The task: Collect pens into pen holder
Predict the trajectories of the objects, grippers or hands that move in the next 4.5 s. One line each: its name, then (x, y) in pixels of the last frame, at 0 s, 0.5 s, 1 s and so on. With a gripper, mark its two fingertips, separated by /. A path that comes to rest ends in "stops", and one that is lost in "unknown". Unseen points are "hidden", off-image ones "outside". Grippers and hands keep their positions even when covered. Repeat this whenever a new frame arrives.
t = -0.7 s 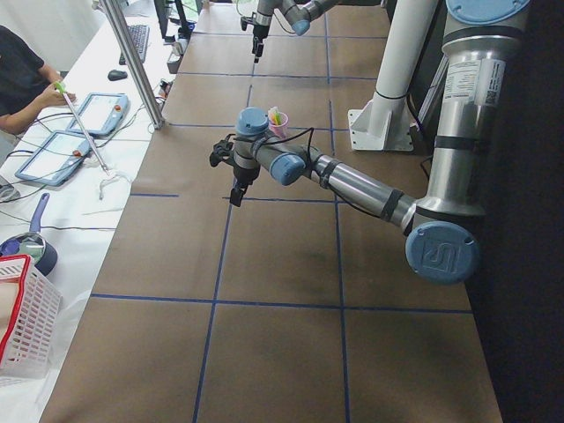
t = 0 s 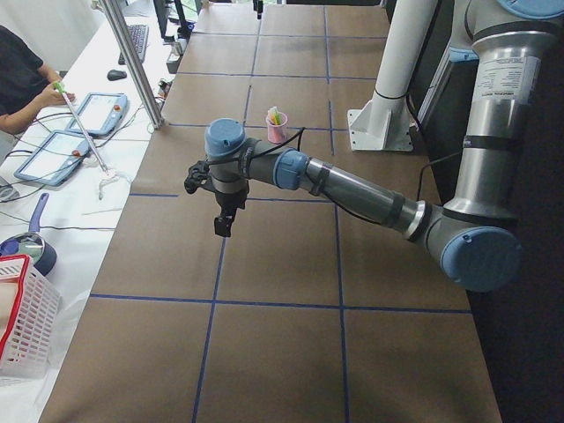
robot's left gripper: (228, 235)/(241, 209) (247, 276)/(255, 245) (263, 294)/(268, 262) (266, 302)/(269, 269) (266, 306)/(270, 273) (264, 303)/(268, 270) (259, 307)/(265, 274) (256, 311)/(263, 279) (255, 310)/(263, 278) (260, 312)/(268, 280)
robot's right gripper: (259, 20)/(255, 12) (268, 2)/outside outside outside (283, 1)/outside stops

